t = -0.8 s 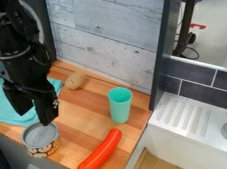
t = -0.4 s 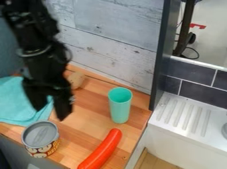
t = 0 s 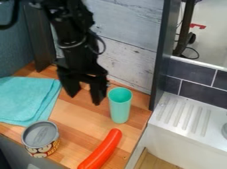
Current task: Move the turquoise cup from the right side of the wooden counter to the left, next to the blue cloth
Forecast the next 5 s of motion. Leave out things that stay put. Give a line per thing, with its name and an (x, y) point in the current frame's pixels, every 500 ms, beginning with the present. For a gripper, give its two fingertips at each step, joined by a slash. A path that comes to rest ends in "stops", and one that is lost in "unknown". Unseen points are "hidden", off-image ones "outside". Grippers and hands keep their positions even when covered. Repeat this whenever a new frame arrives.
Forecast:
turquoise cup: (120, 105) (120, 105) (120, 105) (120, 106) (120, 106) (113, 104) (95, 103) (77, 102) (65, 102) stops
black robot gripper: (72, 97)/(96, 105) (86, 94)/(110, 100) (96, 93)/(120, 98) (99, 99)/(121, 104) (106, 102)/(114, 104) (101, 102)/(106, 104) (83, 101)/(88, 102) (65, 99)/(71, 101) (52, 99)/(59, 102) (47, 93)/(61, 95) (44, 89)/(62, 92)

